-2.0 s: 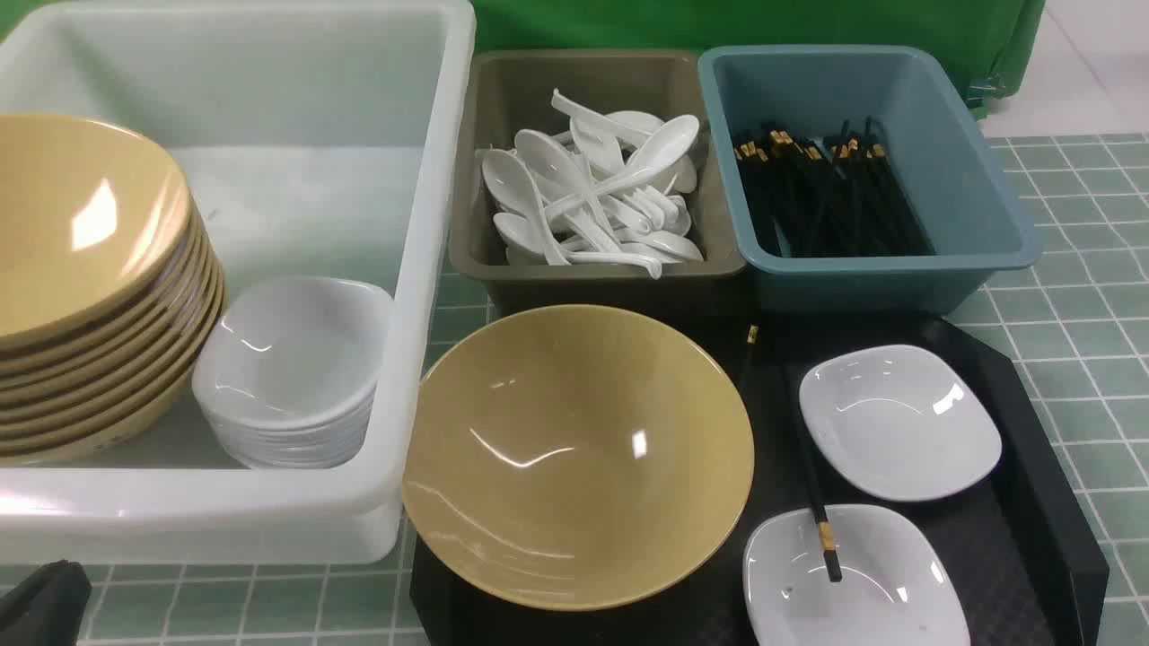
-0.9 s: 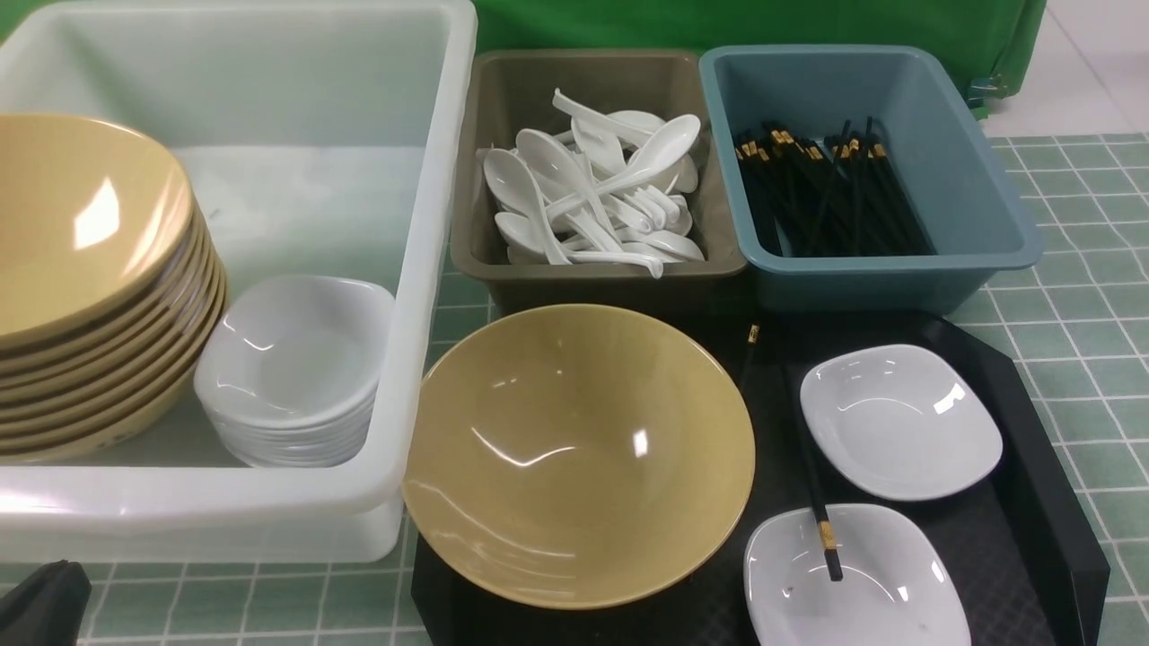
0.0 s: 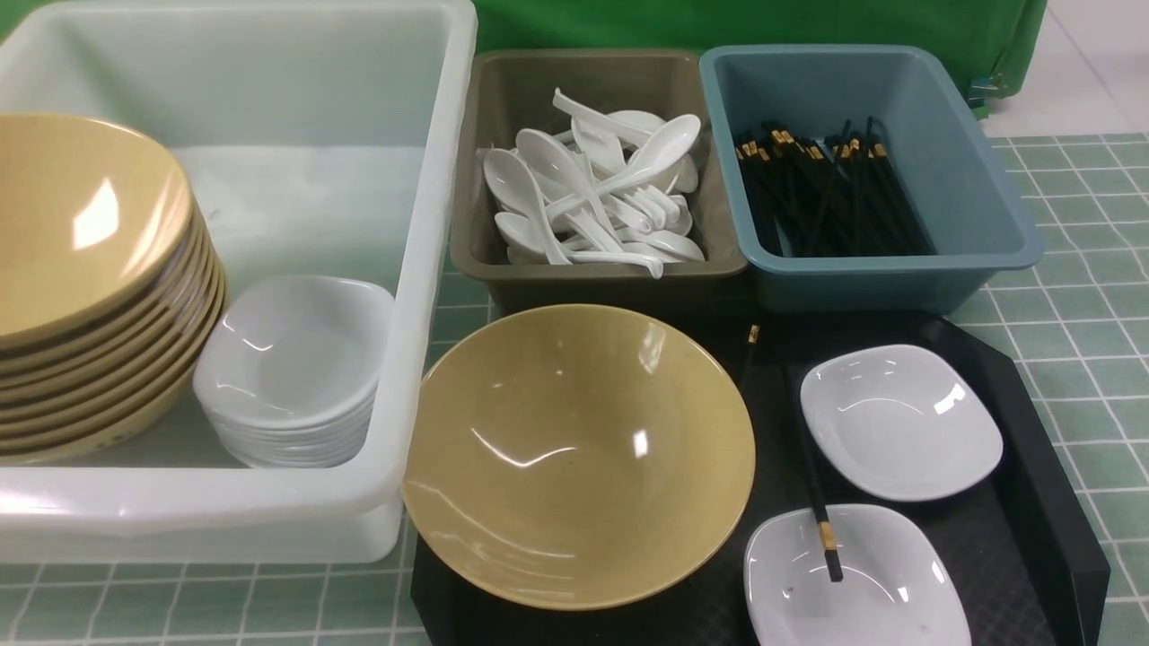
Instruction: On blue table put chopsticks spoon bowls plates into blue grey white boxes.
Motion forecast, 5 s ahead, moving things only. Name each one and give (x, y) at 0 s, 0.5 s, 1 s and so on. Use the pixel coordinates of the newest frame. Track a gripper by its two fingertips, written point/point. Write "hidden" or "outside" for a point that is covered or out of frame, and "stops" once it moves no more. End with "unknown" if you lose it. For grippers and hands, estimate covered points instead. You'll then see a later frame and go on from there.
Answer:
large tan bowl: (578, 456) (578, 456) (578, 456) (578, 456) (588, 457) (613, 460) (638, 463) (568, 419) (353, 305) (138, 191) (17, 193)
small white dish: (856, 589) (856, 589) (856, 589) (856, 589) (857, 589) (860, 589) (862, 590) (872, 589) (893, 587) (914, 585) (926, 583)
black chopstick with gold band: (727, 456) (727, 456) (727, 456) (727, 456) (733, 457) (746, 458) (760, 460) (770, 461) stops
left gripper: outside outside outside (488, 350)/(456, 368) (689, 425)/(615, 418) (670, 411)/(604, 415) (651, 398)/(592, 411) (639, 389)/(585, 409) outside outside outside
right gripper: outside outside outside (1000, 532)/(1005, 553) (926, 571)/(934, 592) (926, 571)/(934, 592) (926, 571)/(934, 592) (926, 572)/(934, 594) (926, 576)/(934, 597) stops

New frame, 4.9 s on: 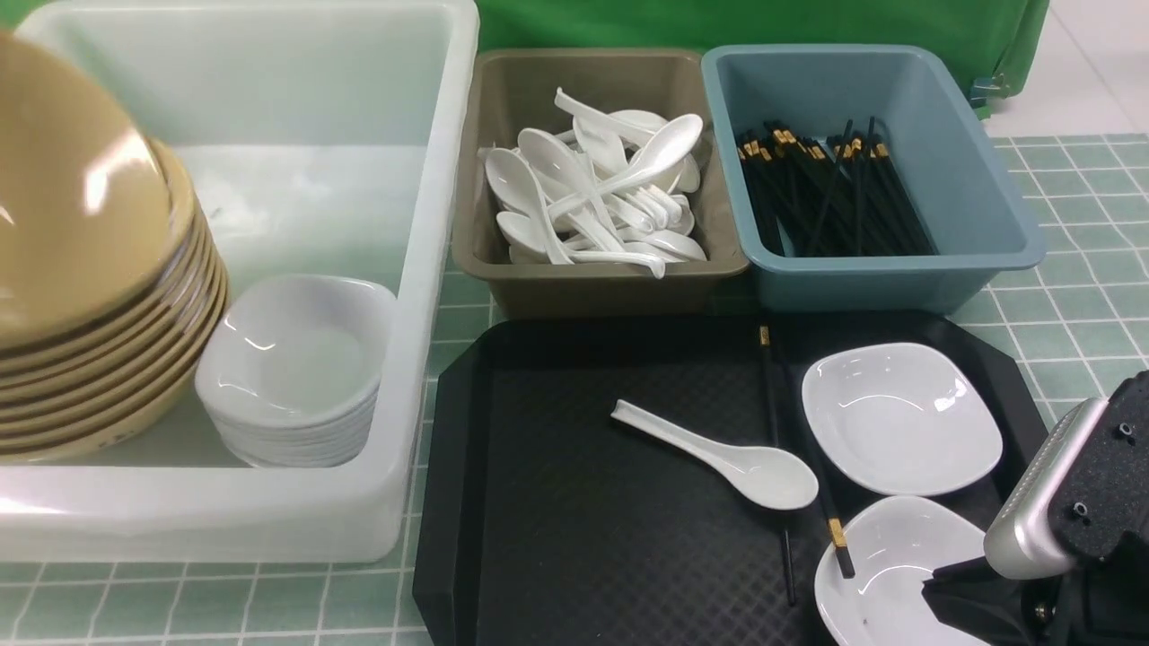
large tan bowl: (14, 188) (29, 212) stops
small white dish: (926, 583) (926, 583) (926, 583) (926, 583) (926, 583) (971, 585) (930, 589) (900, 581) (693, 336) (357, 265) (288, 303)
black chopstick with gold band: (812, 445) (812, 445) (812, 445) (812, 445) (812, 445) (826, 427) (786, 425) (780, 436) stops
left gripper: outside outside outside outside (18, 406)/(47, 592) (0, 592)/(31, 632) stops
right gripper: (925, 581)/(932, 603) (923, 580)/(930, 601) (923, 558)/(932, 583) (965, 563)/(993, 606) (995, 583)/(1038, 624) (937, 578)/(998, 598) (948, 565)/(998, 580) (940, 555)/(983, 578) (780, 286)/(821, 321) (425, 255)/(455, 282) (589, 182)/(616, 204)

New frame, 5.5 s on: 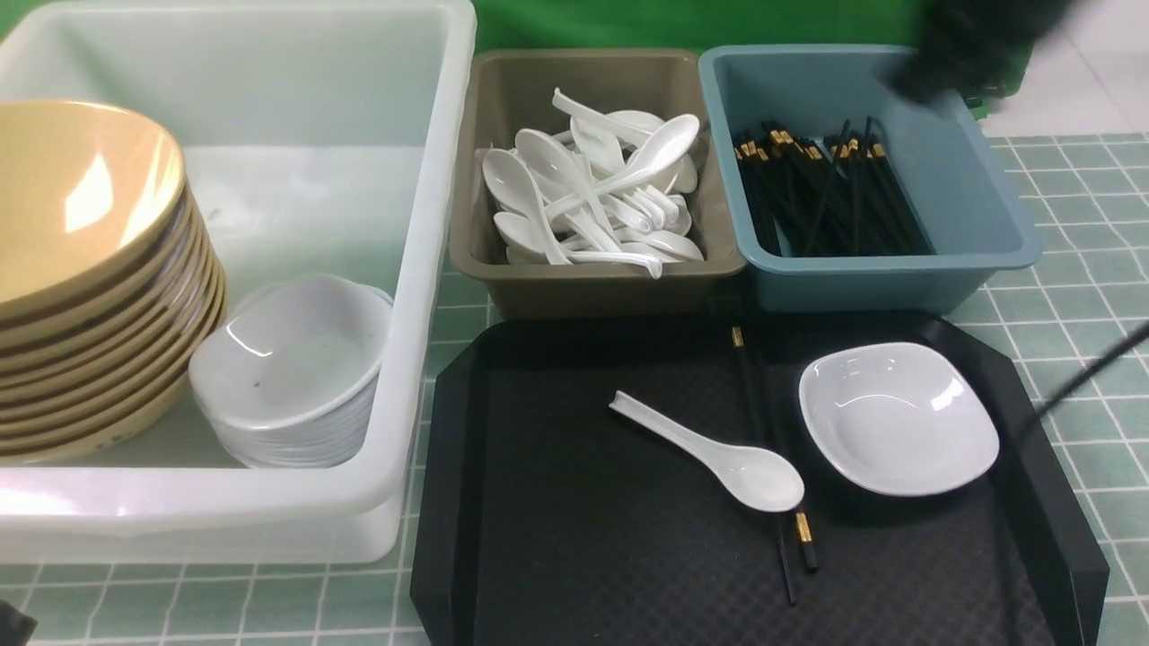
small white dish: (899, 418) (899, 418) (897, 421) (890, 396) (636, 149) (421, 268) (299, 338) (289, 346) stops
white soup spoon: (716, 456) (716, 456) (716, 456) (716, 456) (716, 456) (716, 456) (716, 456) (715, 459) (716, 468) (613, 230) (614, 183)
right gripper: (892, 79)/(919, 97) (916, 309)/(969, 329) (901, 380)/(957, 402) (925, 343)/(966, 365) (706, 95)/(740, 151) (439, 191)/(471, 260) (476, 318)/(514, 364) (707, 444)/(750, 441) (711, 484)/(747, 467) (610, 291)/(634, 257) (632, 187)/(657, 194)

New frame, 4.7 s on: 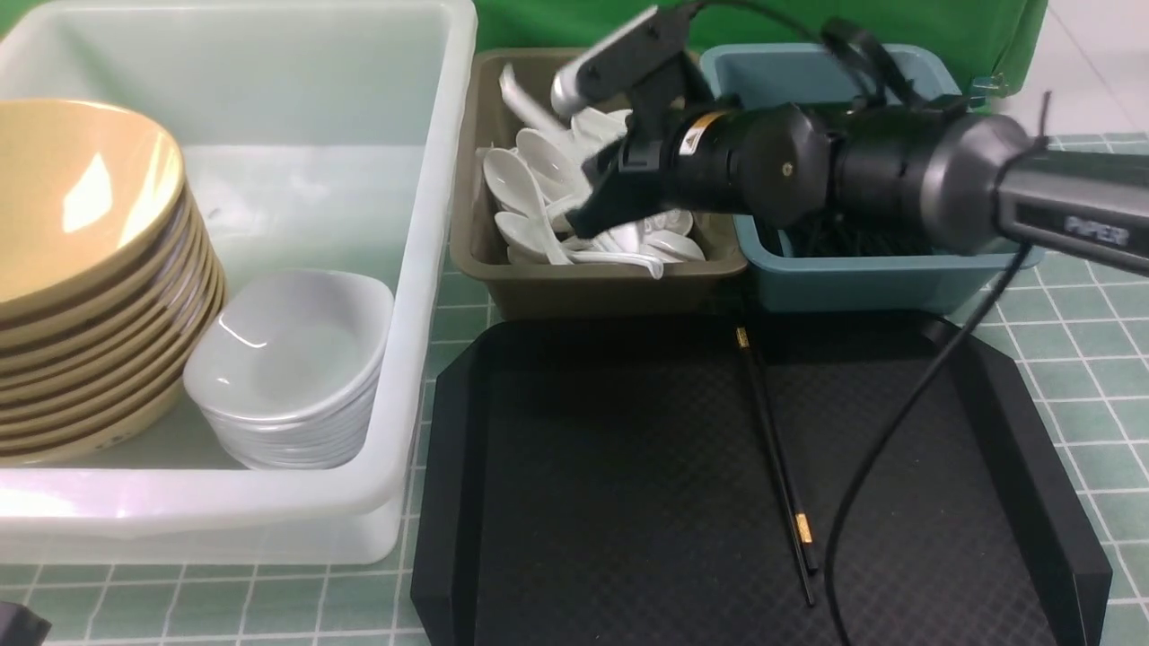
white soup spoon: (578, 151) (616, 184) stops
black chopstick with gold band: (779, 438) (779, 438) (779, 439) (783, 406) (801, 301) (834, 162) (841, 157) (838, 197) stops
black chopstick with gold band: (774, 461) (774, 461) (773, 459) (776, 415) (787, 297) (819, 152) (821, 144) (812, 183) stops
right gripper: (576, 226)/(596, 187) (654, 271)/(692, 276) (712, 440)/(770, 441) (749, 414)/(788, 410) (767, 322)/(804, 310) (801, 190)/(825, 176) (868, 234)/(909, 259) (948, 358)/(1009, 424) (1038, 529)/(1052, 556) outside outside

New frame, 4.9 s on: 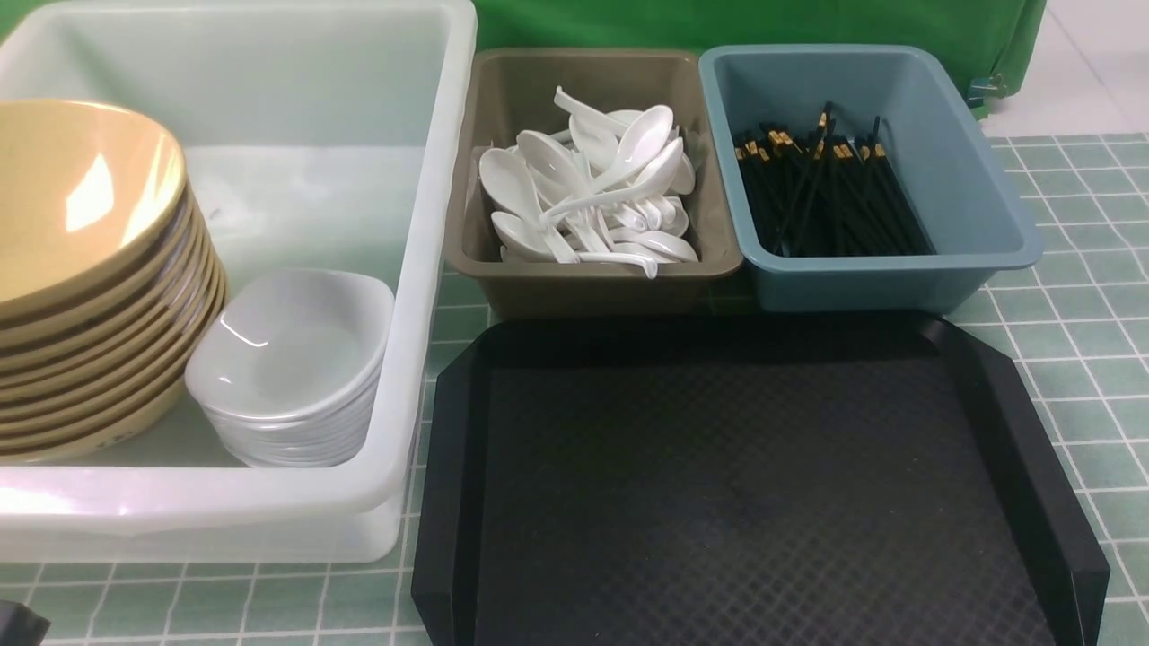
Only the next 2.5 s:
left gripper: (13, 605)/(45, 624) (15, 615)/(46, 632) (45, 586)/(73, 596) (65, 563)/(90, 571) stops

